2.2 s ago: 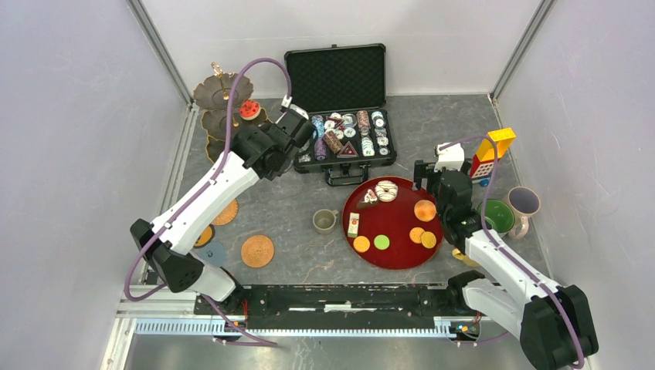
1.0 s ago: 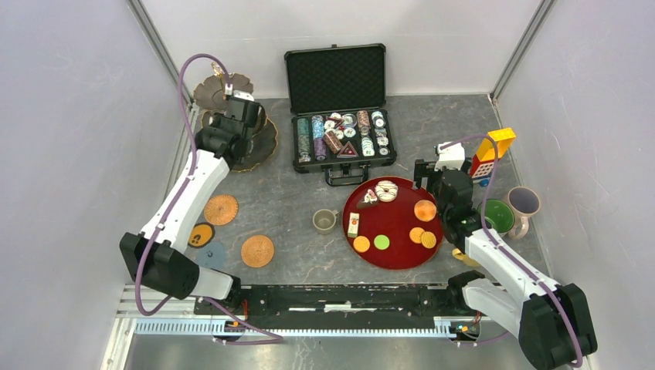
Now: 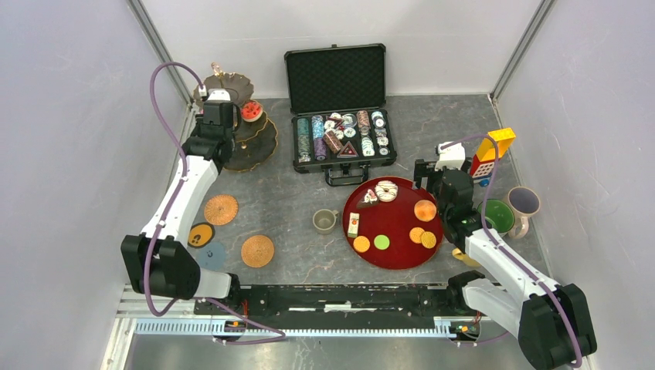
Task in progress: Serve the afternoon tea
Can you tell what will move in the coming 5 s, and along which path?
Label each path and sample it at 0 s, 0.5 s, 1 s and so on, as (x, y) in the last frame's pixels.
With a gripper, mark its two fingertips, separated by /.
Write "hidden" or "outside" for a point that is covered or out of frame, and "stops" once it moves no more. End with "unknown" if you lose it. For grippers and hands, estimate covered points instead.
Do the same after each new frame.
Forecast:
serving tongs with white tips: hidden hidden hidden hidden hidden hidden (340, 188) (368, 209) (376, 211) stops
robot's left gripper: (206, 143)/(221, 142) (207, 138)/(221, 136) (210, 137)/(225, 135) (209, 144)/(226, 142) (202, 148)/(219, 144) (208, 169)/(225, 165) (278, 182)/(296, 186) (347, 186)/(363, 196) (354, 200)/(376, 217) (351, 219)/(370, 237) (353, 221)/(367, 235)

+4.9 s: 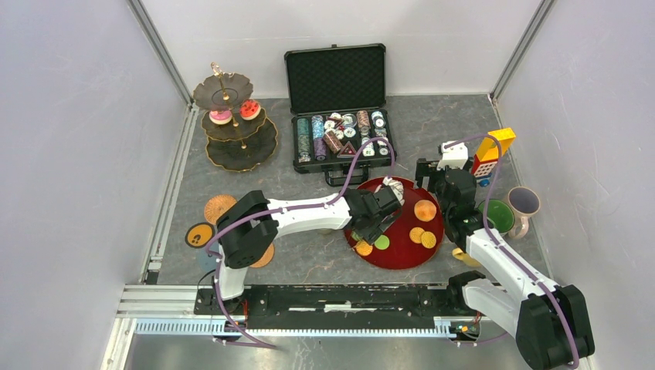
serving tongs with white tips: (377, 214) (376, 213) hidden hidden hidden hidden hidden (336, 184) (299, 168) (291, 154) (283, 139)
white drizzled donut: (393, 189) (393, 189) hidden hidden hidden hidden hidden (334, 153) (293, 143) (282, 132) (272, 121)
robot's left gripper: (352, 220)/(369, 235) (353, 221)/(366, 234) (356, 215)/(367, 226) (365, 206)/(377, 217) (363, 207)/(375, 217) (364, 207)/(374, 216) (361, 203)/(371, 212) (330, 191)/(341, 199) (278, 181)/(291, 185) (275, 165)/(287, 166) (272, 151)/(284, 151)

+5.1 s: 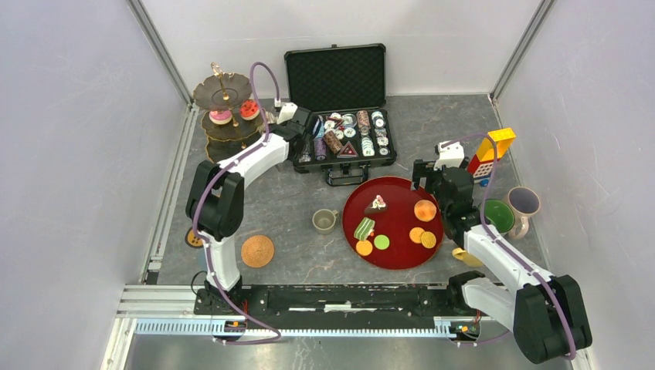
serving tongs with white tips: (280, 135) hidden hidden hidden (275, 151) (292, 154) (322, 178) (343, 197) (357, 200) (366, 200) (366, 204)
white drizzled donut: (269, 119) hidden hidden hidden hidden hidden (254, 134) stops
robot's left gripper: (270, 152)/(281, 151) (263, 152)/(274, 151) (263, 152)/(274, 151) (260, 156)/(275, 154) (265, 159)/(279, 157) (276, 161)/(291, 159) (292, 168)/(307, 171) (330, 199)/(343, 208) (344, 192)/(355, 201) (355, 194)/(365, 203) (356, 200)/(365, 209)

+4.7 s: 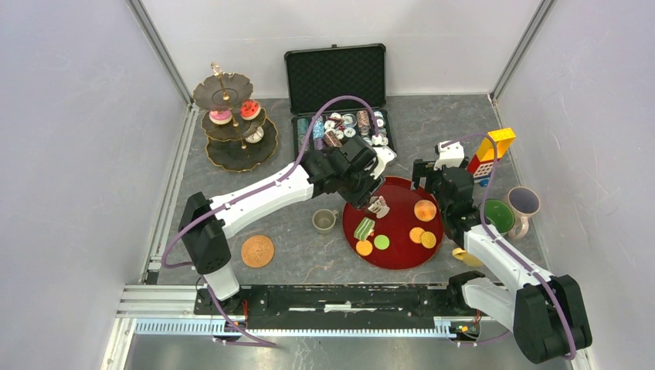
serving tongs with white tips: (368, 200) (367, 205) (368, 207) (369, 208) (360, 201) (351, 193) (329, 179) hidden hidden hidden hidden
chocolate cake slice: (378, 206) (380, 206) (381, 204) (383, 201) (375, 192) (368, 182) (344, 163) hidden hidden hidden hidden
robot's left gripper: (358, 194)/(367, 204) (351, 206)/(360, 215) (354, 210)/(362, 219) (352, 207)/(360, 216) (352, 202)/(361, 211) (338, 200)/(347, 209) (309, 188)/(321, 195) (273, 181)/(286, 184) (252, 175)/(265, 176) (248, 170)/(260, 170) (247, 173)/(259, 172)

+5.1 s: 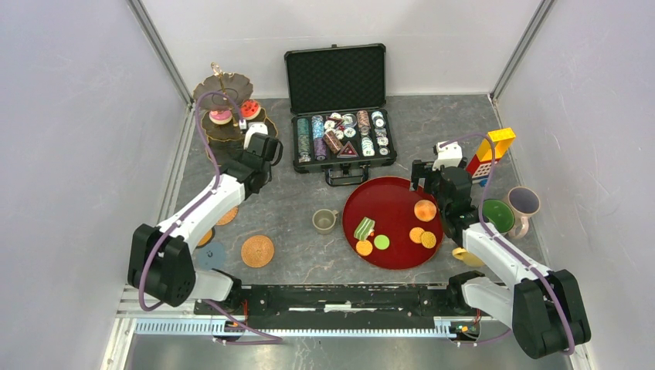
serving tongs with white tips: hidden hidden (318, 178) (338, 207) (346, 221) (348, 222) (349, 227) (349, 231) (348, 226) (328, 207) (274, 184)
green layered cake slice: (364, 229) (364, 229) (364, 229) (364, 229) (366, 229) (366, 229) (365, 228) (364, 227) (362, 219) (341, 197) (281, 171)
robot's left gripper: (247, 172)/(259, 171) (253, 176)/(265, 175) (296, 183)/(307, 187) (322, 208)/(333, 211) (331, 225)/(342, 228) (333, 223)/(343, 227) (334, 224)/(346, 229) (335, 233)/(347, 238) (336, 227)/(347, 232) (321, 203)/(332, 208) (254, 190)/(267, 190)

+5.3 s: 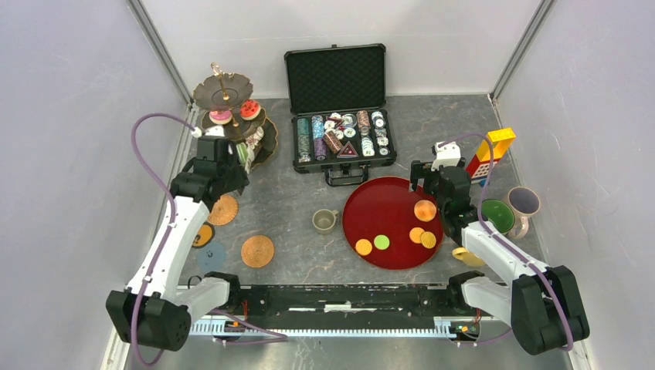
serving tongs with white tips: (238, 168) (220, 162) (212, 157) (215, 155) (218, 160) (224, 167) (275, 178) (343, 192) (358, 226) (370, 218) (380, 212)
green layered cake slice: (242, 153) (226, 149) (223, 147) (227, 146) (229, 146) stops
robot's left gripper: (233, 181)/(245, 177) (221, 172)/(231, 165) (219, 167)/(226, 158) (222, 161)/(227, 152) (214, 158)/(222, 148) (221, 179)/(228, 170) (245, 188)/(256, 183) (315, 190)/(328, 196) (366, 204)/(375, 214) (384, 188)/(394, 197) (382, 189)/(398, 202)

